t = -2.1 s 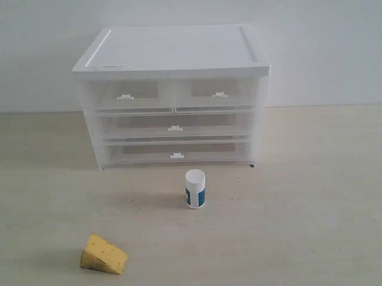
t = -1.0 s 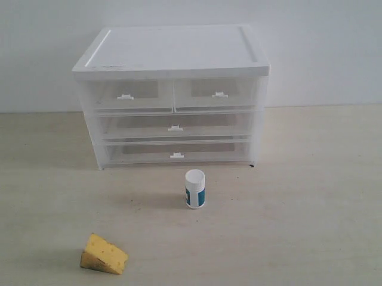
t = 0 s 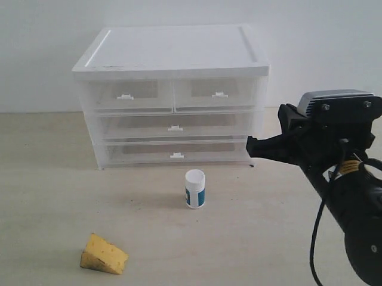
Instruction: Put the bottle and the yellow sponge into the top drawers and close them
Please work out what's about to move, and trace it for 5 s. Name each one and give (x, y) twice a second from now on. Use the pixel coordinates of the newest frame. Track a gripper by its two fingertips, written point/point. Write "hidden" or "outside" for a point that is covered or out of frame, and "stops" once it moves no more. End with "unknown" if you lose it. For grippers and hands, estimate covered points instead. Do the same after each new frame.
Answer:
small clear plastic drawer: (215, 91) (215, 91) (215, 91) (215, 91) (215, 91) (215, 91) (215, 91) (215, 91) (217, 96) (219, 104) (220, 110)
robot's right gripper: (286, 107)/(286, 107) (268, 116)/(268, 116) (231, 110)/(231, 110) (204, 110)/(236, 105) (201, 109)/(233, 105) (208, 99)/(240, 95) (209, 98)/(240, 94) (213, 97)/(228, 95) (214, 105)/(230, 103) (211, 116)/(228, 113) (211, 127)/(228, 125)

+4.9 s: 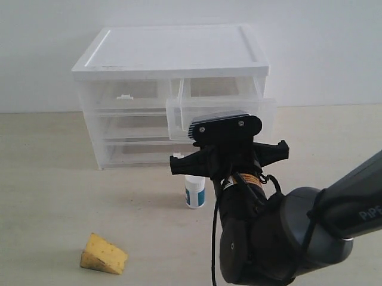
white bottle with teal label: (195, 189) (195, 189) hidden hidden (195, 189) (195, 189) (195, 189) (186, 185) (173, 186) (168, 181) (188, 152)
robot's right gripper: (211, 127)/(228, 125) (191, 135)/(242, 127) (179, 166)/(233, 157) (182, 179)/(232, 173) (178, 175)/(222, 168) (170, 182)/(213, 173) (183, 181)/(207, 176) (177, 182)/(196, 177) (155, 182)/(176, 174) (139, 194)/(160, 182) (131, 216)/(147, 193)

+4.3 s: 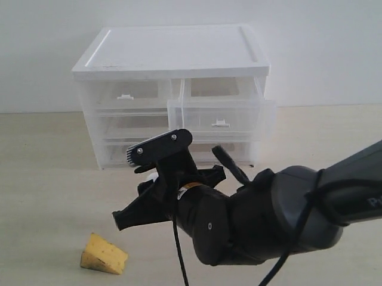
white bottle with teal label: (160, 192) (180, 163) (200, 134) (220, 105) (219, 91) (219, 76) (221, 76) (225, 82) (227, 84) (236, 95) (242, 102)
robot's right gripper: (144, 188)/(165, 179) (124, 212)/(142, 192) (175, 205)/(187, 181) (206, 102)/(217, 81) (213, 57)/(221, 34) (209, 82)/(211, 60) (213, 82)/(214, 63) (221, 92)/(221, 73) (221, 93)/(220, 75) (219, 94)/(219, 62) (216, 66)/(225, 38)

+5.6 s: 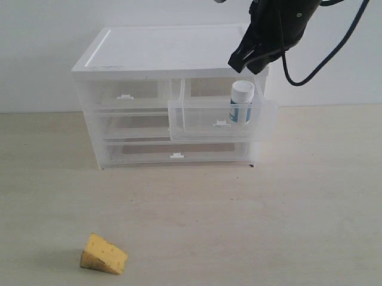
white bottle with teal label: (242, 102) (242, 102) (231, 105) (218, 112) (215, 114) (215, 114) (215, 114) (215, 114) (216, 112) (217, 105) (217, 98)
small clear plastic drawer: (220, 110) (220, 110) (220, 110) (220, 110) (220, 110) (220, 110) (220, 110) (220, 110) (221, 108) (221, 104) (220, 99)
robot's right gripper: (256, 65)/(256, 65) (260, 80)/(260, 80) (237, 82)/(237, 82) (210, 60)/(210, 60) (225, 86)/(225, 86) (220, 100)/(221, 75) (217, 119)/(216, 96) (216, 113)/(215, 89) (215, 118)/(215, 100) (222, 106)/(221, 104) (223, 93)/(223, 91)

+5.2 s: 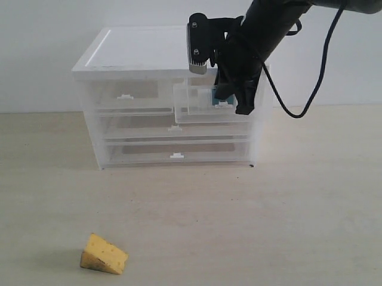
white bottle with teal label: (217, 96) (217, 95) (217, 94) (215, 91) stops
small clear plastic drawer: (220, 98) (220, 97) (219, 96) (217, 92) stops
robot's right gripper: (223, 91)/(222, 88) (224, 99)/(223, 74) (230, 96)/(233, 85) (224, 92)/(224, 92) (231, 90)/(231, 90) (263, 111)/(263, 111) (333, 63)/(333, 63) outside outside outside outside

